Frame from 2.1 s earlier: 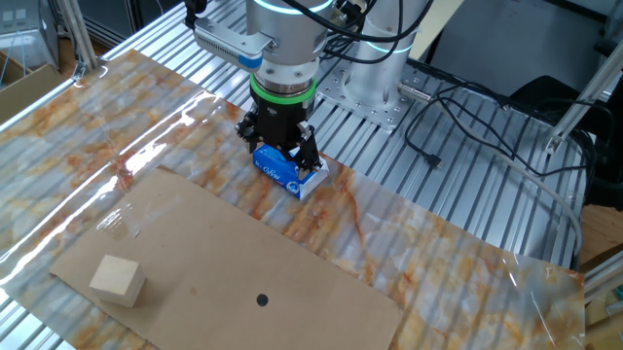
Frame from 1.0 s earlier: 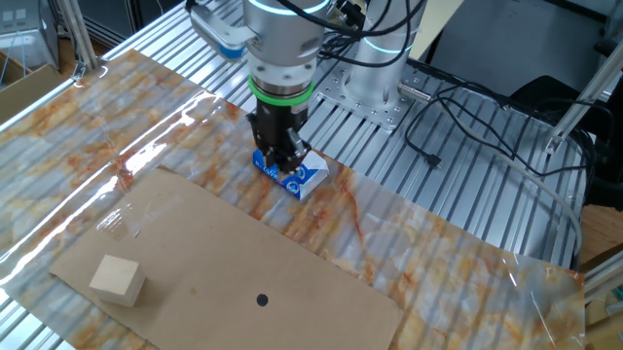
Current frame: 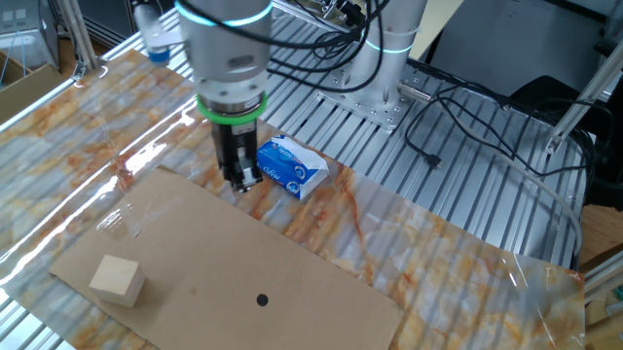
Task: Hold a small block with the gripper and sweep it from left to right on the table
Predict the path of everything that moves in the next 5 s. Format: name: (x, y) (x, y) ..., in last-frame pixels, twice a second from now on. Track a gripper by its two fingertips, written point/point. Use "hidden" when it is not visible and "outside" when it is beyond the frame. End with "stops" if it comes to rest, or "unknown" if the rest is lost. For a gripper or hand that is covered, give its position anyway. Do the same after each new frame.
gripper: (235, 194)/(235, 194) (209, 206)/(209, 206) stops

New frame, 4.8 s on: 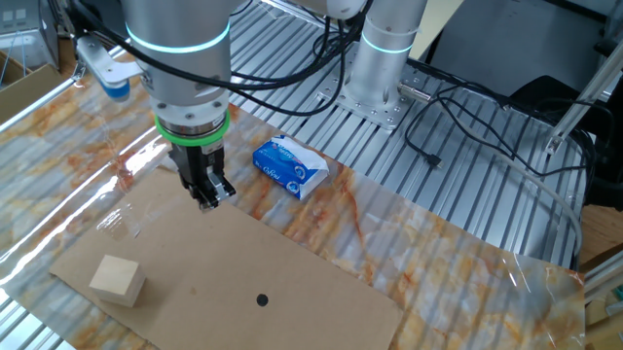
gripper: (205, 208)/(205, 208) (206, 208)/(205, 207) (208, 216)/(198, 201) (190, 233)/(167, 202) (171, 246)/(146, 211) (149, 252)/(129, 225) (121, 267)/(94, 231) (105, 285)/(78, 248) (116, 281)/(81, 249) (120, 289)/(81, 262) (122, 290)/(83, 264)

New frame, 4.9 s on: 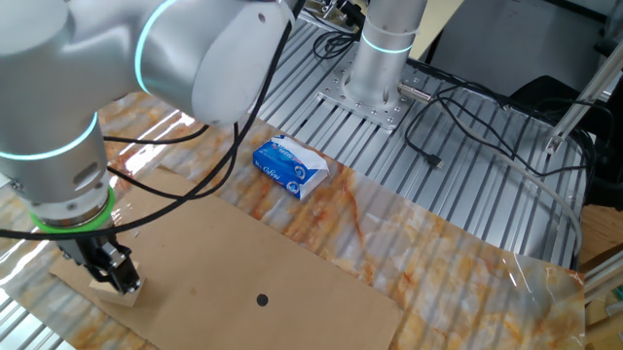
gripper: (124, 290)/(85, 263) (119, 288)/(80, 262) (126, 291)/(76, 260) (127, 293)/(78, 264) (127, 293)/(78, 264) (123, 293)/(84, 267) (125, 295)/(78, 265) (130, 292)/(76, 264) (129, 294)/(74, 268) (133, 295)/(80, 269) (134, 302)/(82, 277)

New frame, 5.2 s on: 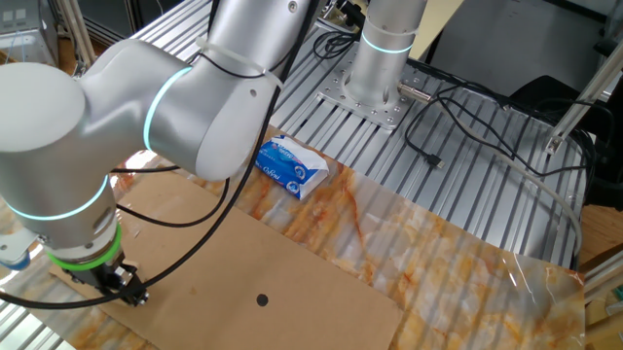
small wooden block: (118, 281) (118, 281) (118, 281) (118, 281) (119, 281) (124, 284) (133, 289) (140, 294) (148, 307) (176, 280) (186, 281)
gripper: (135, 302)/(83, 277) (132, 303)/(91, 283) (132, 304)/(91, 284) (128, 302)/(97, 287) (129, 303)/(98, 288) (132, 307)/(101, 291) (139, 316)/(109, 299) (149, 316)/(120, 298) (165, 326)/(138, 305) (188, 299)/(161, 279) (178, 328)/(144, 298)

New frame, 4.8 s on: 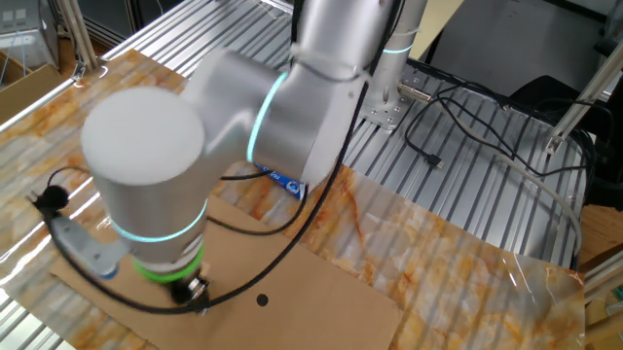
gripper: (189, 306)/(162, 283) (187, 321)/(153, 291) (185, 320)/(150, 291) (183, 322)/(148, 293) (183, 324)/(148, 295) (185, 321)/(150, 291) (180, 326)/(145, 296) (180, 325)/(145, 295) (182, 324)/(147, 295) (190, 318)/(156, 288) (197, 312)/(164, 283)

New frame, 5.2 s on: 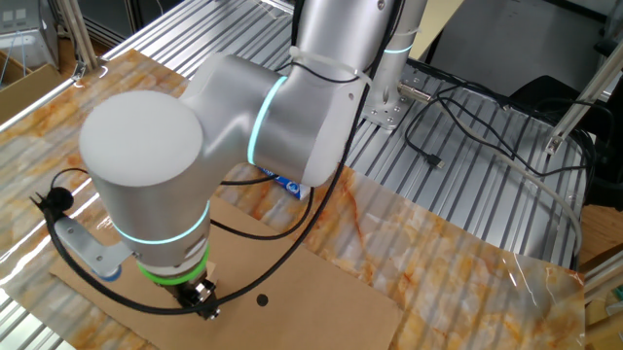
small wooden block: (193, 282) (196, 282) (198, 282) (199, 282) (199, 283) (199, 283) (203, 283) (208, 283) (213, 284) (226, 286) (237, 287)
gripper: (202, 310)/(169, 281) (210, 310)/(177, 281) (214, 307)/(178, 281) (216, 304)/(177, 283) (216, 304)/(177, 282) (217, 303)/(179, 281) (224, 293)/(186, 271) (224, 294)/(192, 276) (229, 296)/(200, 278) (240, 296)/(211, 278) (251, 298)/(223, 279)

